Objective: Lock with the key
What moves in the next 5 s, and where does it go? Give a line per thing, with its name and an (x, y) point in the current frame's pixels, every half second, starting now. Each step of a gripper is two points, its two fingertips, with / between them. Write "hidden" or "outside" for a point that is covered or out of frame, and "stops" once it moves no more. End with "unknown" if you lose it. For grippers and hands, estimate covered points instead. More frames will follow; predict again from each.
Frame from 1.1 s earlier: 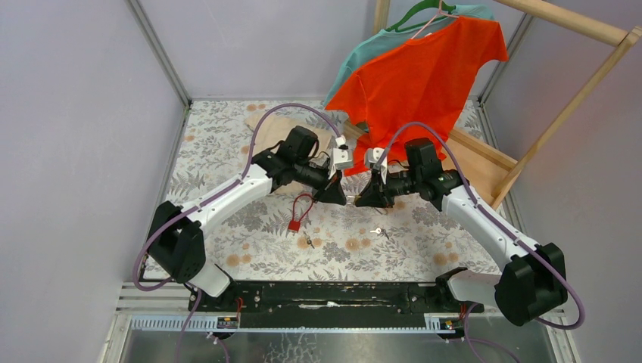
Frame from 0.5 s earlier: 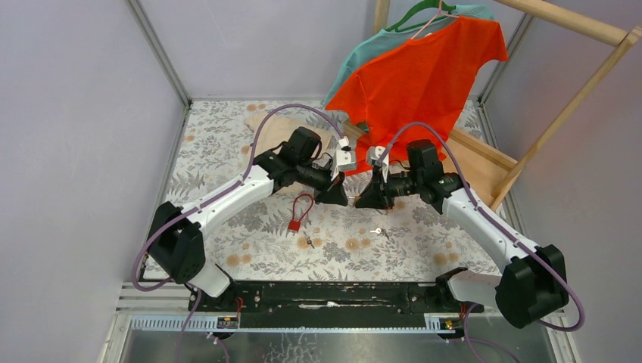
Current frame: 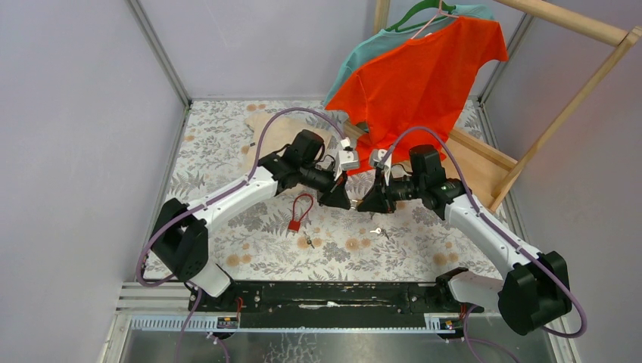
brass padlock: (357, 205) (358, 206) (358, 206) (356, 202) (350, 202) (349, 199) (349, 197) (340, 192) (330, 191) (312, 174) (301, 164)
left gripper: (349, 209)/(350, 206) (351, 210)/(352, 207) (352, 212)/(353, 209) (349, 207)/(350, 203) (340, 206)/(342, 203) (340, 203)/(342, 200) (339, 201)/(341, 198) (331, 196)/(332, 193) (321, 197)/(323, 193) (305, 181)/(306, 178) (295, 172)/(296, 168)
right gripper: (357, 211)/(357, 208) (358, 212)/(358, 209) (357, 213)/(357, 210) (359, 206)/(362, 190) (361, 199)/(364, 180) (360, 202)/(360, 193) (359, 203)/(359, 198) (360, 200)/(361, 196) (360, 195)/(361, 191) (345, 215)/(345, 212) (339, 234)/(338, 231)

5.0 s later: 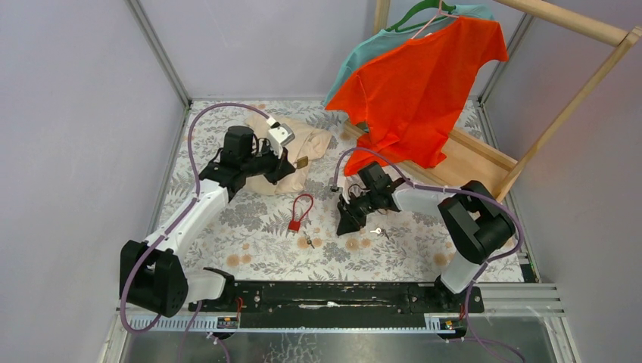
brass padlock: (300, 163) (310, 181) (329, 200) (343, 209) (337, 207) stops
left gripper: (294, 171)/(295, 167) (304, 188)/(305, 185) (322, 205)/(324, 202) (337, 211)/(339, 208) (331, 209)/(334, 205) (319, 202)/(331, 197) (292, 190)/(307, 165) (265, 183)/(277, 156) (251, 181)/(257, 150) (248, 175)/(246, 142) (255, 181)/(253, 147)
right gripper: (338, 236)/(337, 233) (352, 220)/(348, 212) (385, 200)/(363, 191) (389, 197)/(367, 185) (390, 197)/(367, 185) (392, 196)/(369, 185) (397, 190)/(381, 176) (405, 183)/(395, 157) (406, 170)/(401, 137) (409, 173)/(404, 139) (408, 183)/(406, 153)

